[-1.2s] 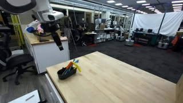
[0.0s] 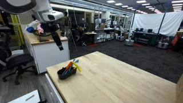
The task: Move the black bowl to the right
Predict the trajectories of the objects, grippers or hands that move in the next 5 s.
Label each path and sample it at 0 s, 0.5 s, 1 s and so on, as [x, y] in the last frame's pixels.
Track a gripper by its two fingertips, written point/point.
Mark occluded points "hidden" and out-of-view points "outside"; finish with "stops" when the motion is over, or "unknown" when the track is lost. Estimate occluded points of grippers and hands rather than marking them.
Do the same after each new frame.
black oval bowl with tools: [67, 73] [67, 73] [67, 73] [67, 73] [67, 73] [67, 73] [68, 73] [72, 75] [78, 76] [85, 76] [87, 76]
robot gripper: [62, 50]/[61, 50] [60, 53]/[59, 53] [58, 56]/[57, 56] [57, 59]/[56, 59] [59, 63]/[58, 62] [61, 66]/[60, 65] [66, 69]/[65, 68] [70, 70]/[69, 69] [74, 71]/[74, 70] [78, 72]/[79, 71] [80, 72]/[81, 71]

